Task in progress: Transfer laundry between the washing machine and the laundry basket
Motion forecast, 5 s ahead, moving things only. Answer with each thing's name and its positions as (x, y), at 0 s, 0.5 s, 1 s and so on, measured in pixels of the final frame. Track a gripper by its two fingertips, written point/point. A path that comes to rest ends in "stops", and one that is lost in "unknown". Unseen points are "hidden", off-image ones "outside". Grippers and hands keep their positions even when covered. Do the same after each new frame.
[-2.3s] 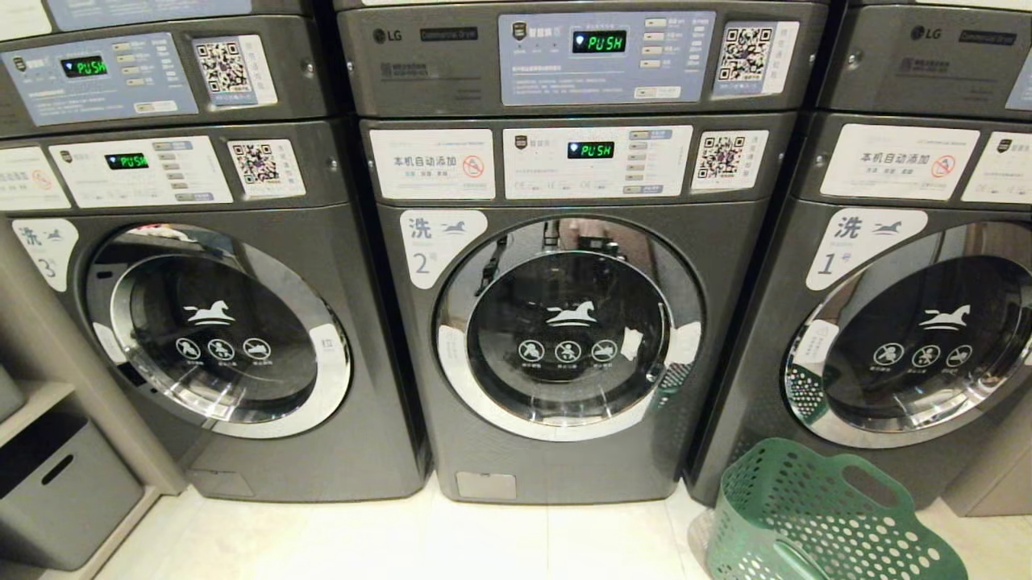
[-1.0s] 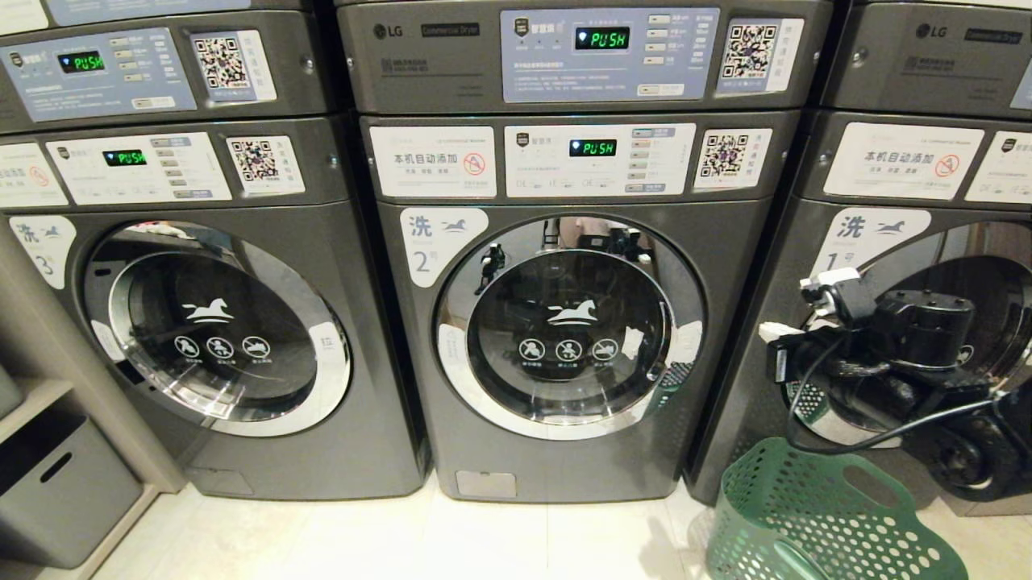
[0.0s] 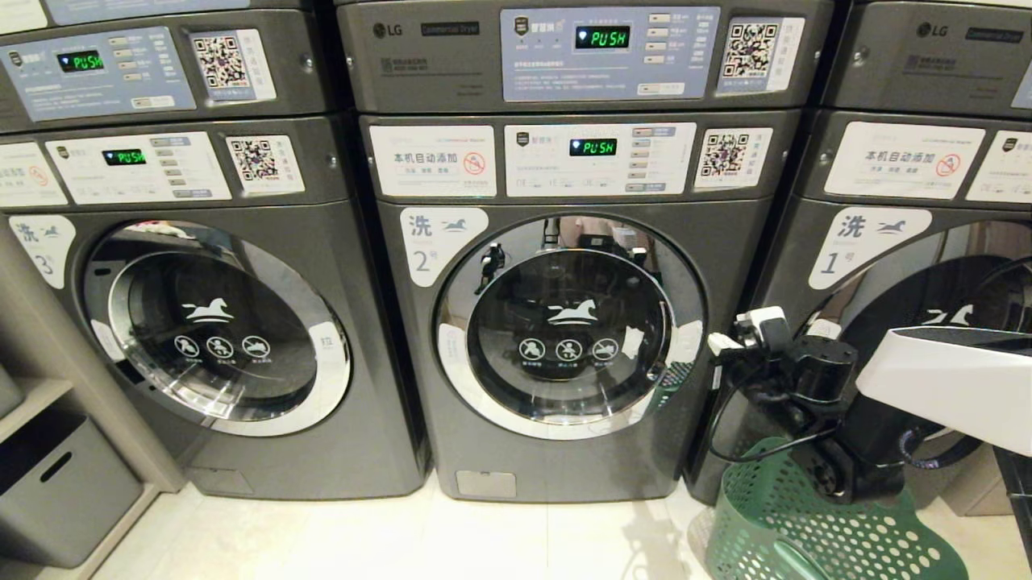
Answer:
robot's right gripper: (716, 336)/(718, 336) (715, 327)/(717, 327) (708, 319)/(710, 319) (706, 322)/(708, 322) (715, 320)/(717, 319) (721, 320)/(723, 320) (720, 314)/(722, 314) (718, 305)/(720, 305) (716, 316)/(718, 316) (735, 383)/(737, 383) (829, 397)/(832, 396)

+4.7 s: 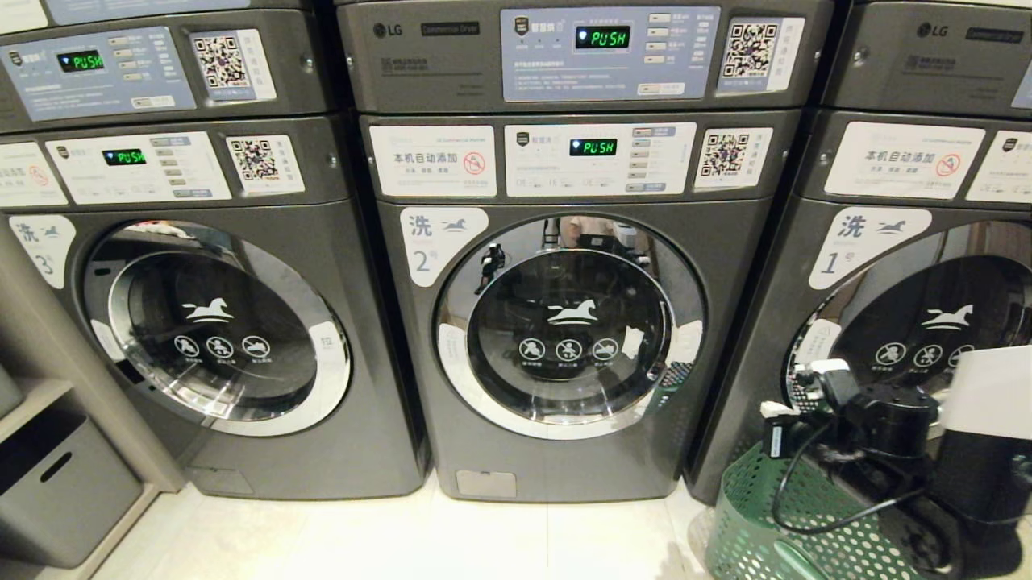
robot's right gripper: (767, 405)/(769, 405) (898, 414)/(902, 414) (989, 562)/(993, 561) (999, 570)/(1003, 569) (987, 519)/(991, 518) (909, 424)/(912, 423) (833, 424)/(836, 424) (781, 388)/(784, 388) (753, 374)/(755, 374) (738, 371)/(740, 371) (757, 423)/(759, 423)

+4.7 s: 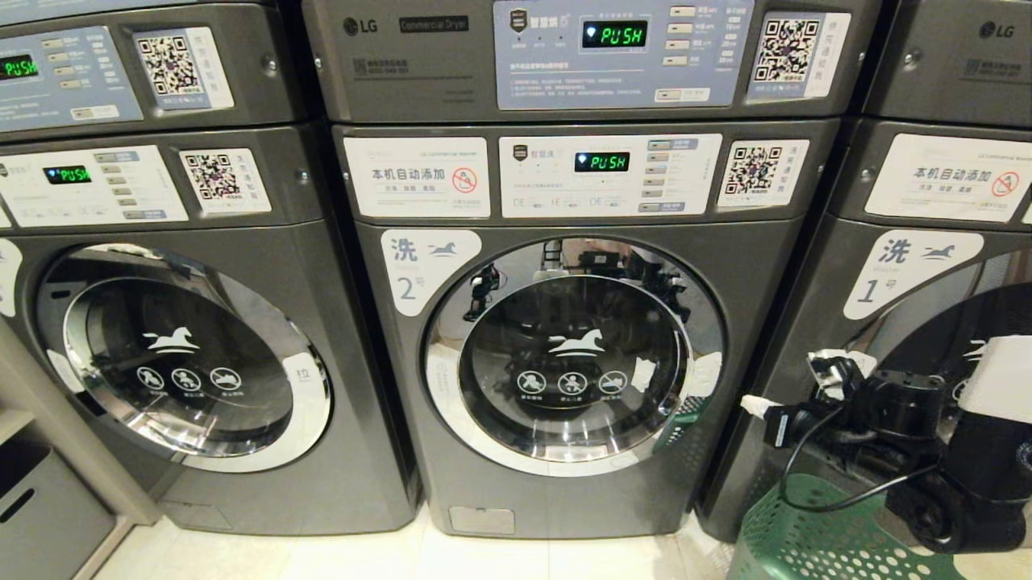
robot's right gripper: (746, 398)/(747, 398) (755, 429)/(757, 429) (730, 390)/(732, 390) (718, 376)/(720, 375) (708, 371)/(709, 370) (692, 365)/(693, 364) (683, 362)/(684, 362) (710, 381)/(711, 380) (802, 441)/(805, 440) (938, 438)/(942, 437) outside

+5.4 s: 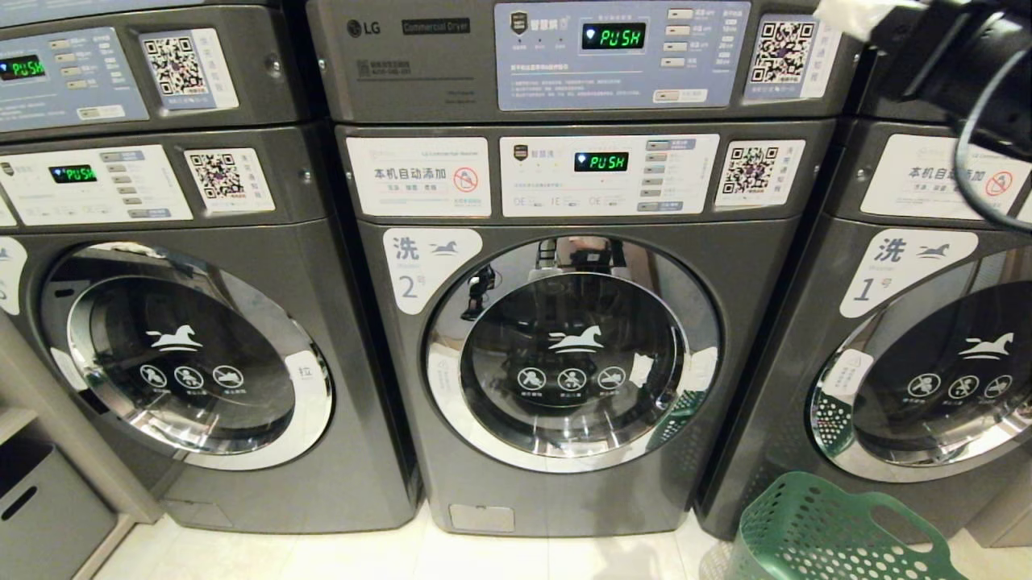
robot's right gripper: (828, 11)/(831, 12) (681, 136)/(683, 135) (670, 149)/(673, 149) (661, 144)/(664, 144) (656, 152)/(659, 152) (658, 182)/(661, 182) (666, 170)/(669, 169) (678, 209)/(681, 209) (679, 206)/(681, 205) (666, 202)/(668, 202) (660, 210)/(662, 209)

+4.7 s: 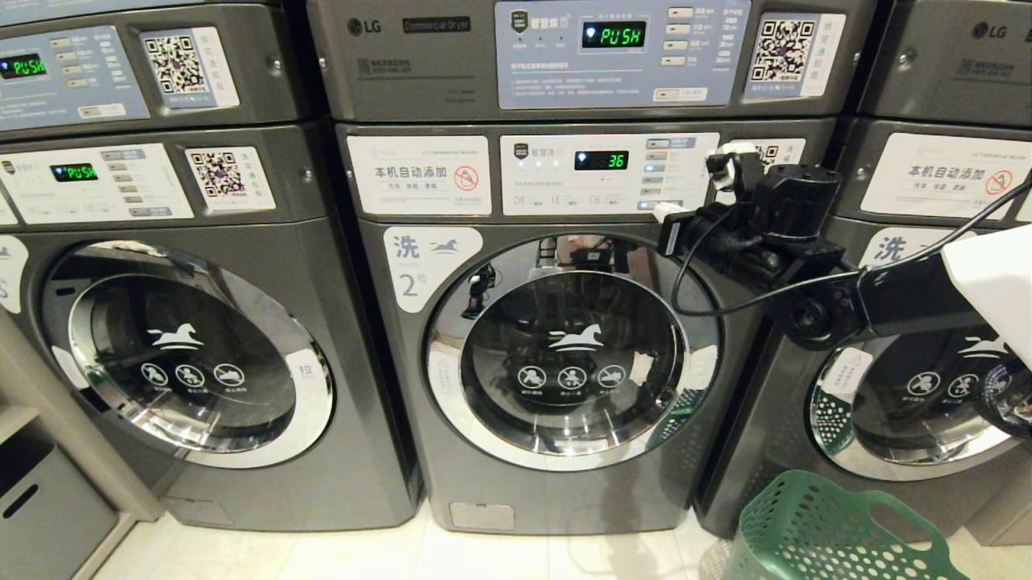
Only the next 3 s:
robot's right gripper: (663, 206)/(665, 205) (656, 208)/(658, 208) (649, 205)/(651, 205) (662, 219)/(664, 219) (759, 287)/(761, 286) (959, 492)/(962, 492) outside

